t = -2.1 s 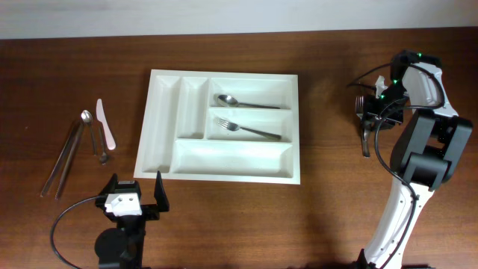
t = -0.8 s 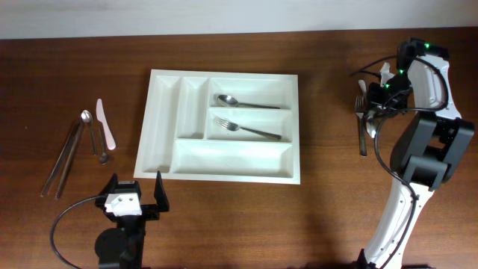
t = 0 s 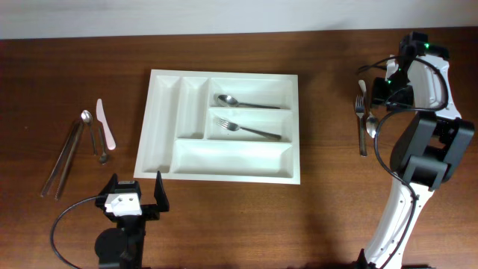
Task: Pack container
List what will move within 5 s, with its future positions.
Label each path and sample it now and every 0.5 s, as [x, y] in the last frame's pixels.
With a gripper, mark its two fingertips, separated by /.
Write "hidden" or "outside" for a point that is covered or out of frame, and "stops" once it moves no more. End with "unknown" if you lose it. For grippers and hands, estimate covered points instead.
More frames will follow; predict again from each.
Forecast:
large metal spoon: [368, 110] [376, 110] [375, 110] [376, 107] [379, 82] [314, 60] [274, 69] [257, 92] [258, 98] stops
robot's right gripper: [372, 106]/[386, 109] [367, 113]/[381, 116] [372, 115]/[377, 116] [374, 115]/[374, 115] [383, 80]/[383, 80] [311, 62]/[311, 62] [279, 78]/[279, 78] [247, 88]/[250, 83] [263, 81]/[270, 75] [339, 92]/[353, 93] [357, 95]/[372, 95]

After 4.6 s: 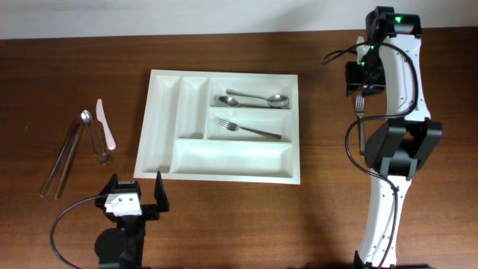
metal fork: [361, 126] [361, 126] [361, 126] [358, 125] [356, 123] [357, 115] [352, 93] [293, 98] [259, 111] [252, 124] [252, 127]
robot's right gripper: [347, 94]/[361, 95] [357, 98]/[371, 99] [351, 120]/[365, 121] [353, 124]/[359, 125] [356, 123]/[356, 123] [358, 115]/[358, 115] [357, 85]/[357, 85] [281, 84]/[281, 84] [252, 109]/[252, 109] [251, 139]/[250, 129] [247, 103]/[257, 75]

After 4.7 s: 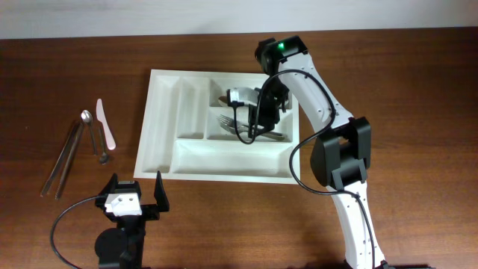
robot's left gripper: [116, 176]/[157, 173] [116, 176]/[157, 173] [116, 176]/[157, 173] [106, 168]/[148, 163] [64, 135]/[112, 123] [125, 131]/[162, 124] [134, 148]/[165, 132] [51, 166]/[84, 142] [33, 149]/[74, 141] [50, 156]/[86, 155] [65, 156]/[91, 154]
robot's right gripper: [250, 138]/[249, 125] [277, 62]/[302, 40] [359, 44]/[396, 49] stops

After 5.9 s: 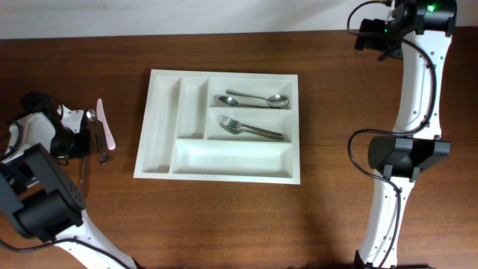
long metal tongs: [81, 158] [96, 136] [128, 117] [186, 117] [220, 143] [221, 160] stops
robot's left gripper: [86, 155]/[88, 155] [61, 125]/[64, 125] [98, 100]/[101, 100] [200, 112]/[202, 115] [234, 143]/[234, 145] [229, 158]/[229, 167] [235, 143]/[235, 155] [167, 44]/[197, 67] [96, 84]/[132, 78] [97, 126]/[128, 110] [104, 142]/[134, 125]

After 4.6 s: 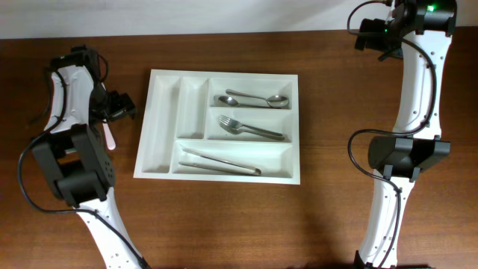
pale pink plastic knife: [105, 124] [105, 124] [106, 124] [107, 124] [111, 122] [115, 120] [112, 119] [108, 107] [144, 91] [188, 99] [194, 110]
robot's left gripper: [101, 135]/[132, 119] [105, 142]/[134, 125] [106, 142]/[134, 128] [108, 140]/[131, 129] [111, 141]/[130, 131] [120, 138]/[127, 134] [120, 138]/[124, 136] [103, 120]/[108, 118] [138, 104]/[143, 104] [190, 110]/[194, 111] [178, 119]/[205, 122]

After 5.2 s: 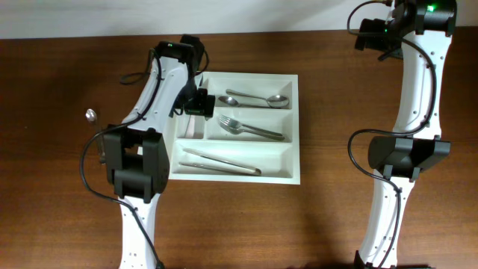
small metal teaspoon: [95, 131] hidden [95, 131] [96, 130] [96, 130] [97, 129] hidden hidden [143, 100] [158, 111] [172, 123]
small metal teaspoon: [102, 144] hidden [102, 144] [102, 144] [102, 144] [99, 146] [83, 156] [67, 166] stops
robot's left gripper: [174, 117]/[207, 120] [114, 95]/[150, 88] [76, 109]/[107, 96] [90, 124]/[118, 112] [93, 122]/[111, 114] [99, 119]/[106, 116] [102, 118]/[102, 118] [99, 118]/[100, 117] [140, 88]/[141, 88] [158, 93]/[165, 93] [151, 94]/[164, 94]

